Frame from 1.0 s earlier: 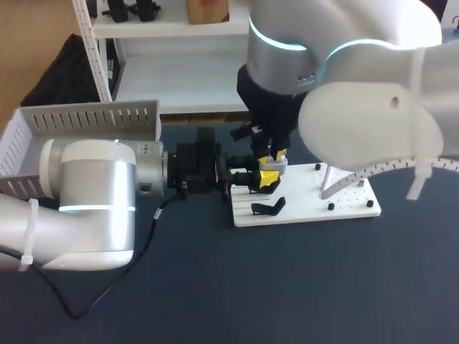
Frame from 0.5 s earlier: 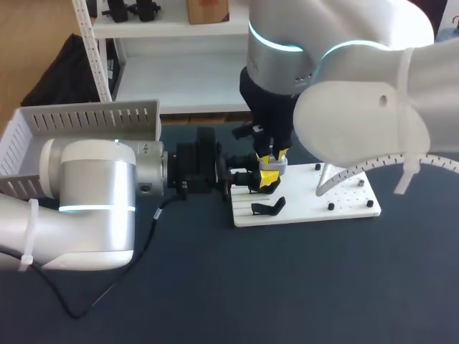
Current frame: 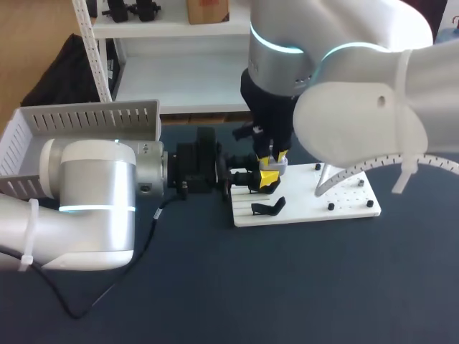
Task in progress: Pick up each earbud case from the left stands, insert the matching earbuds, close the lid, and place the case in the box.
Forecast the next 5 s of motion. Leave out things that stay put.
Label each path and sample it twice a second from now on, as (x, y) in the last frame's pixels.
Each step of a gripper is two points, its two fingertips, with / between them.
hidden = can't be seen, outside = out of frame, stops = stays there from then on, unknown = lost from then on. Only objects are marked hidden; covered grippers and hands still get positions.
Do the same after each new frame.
lavender earbud case: (273, 163) (273, 163) (273, 163) (273, 163) (273, 163) (273, 166) (257, 155) (241, 145) (197, 127) (133, 129) (94, 130)
robot's left gripper: (274, 165)/(277, 173) (274, 165)/(277, 173) (274, 165)/(277, 173) (274, 165)/(277, 173) (274, 165)/(277, 173) (274, 165)/(277, 173) (274, 165)/(276, 173) (266, 156)/(268, 164) (195, 125)/(198, 134) (110, 116)/(115, 123) (96, 139)/(101, 145)
robot's right gripper: (268, 161)/(276, 158) (267, 163)/(277, 159) (263, 160)/(276, 155) (265, 138)/(281, 133) (272, 144)/(286, 141) (274, 151)/(289, 148) (290, 139)/(308, 137) (304, 175)/(343, 176) (303, 176)/(348, 177) stops

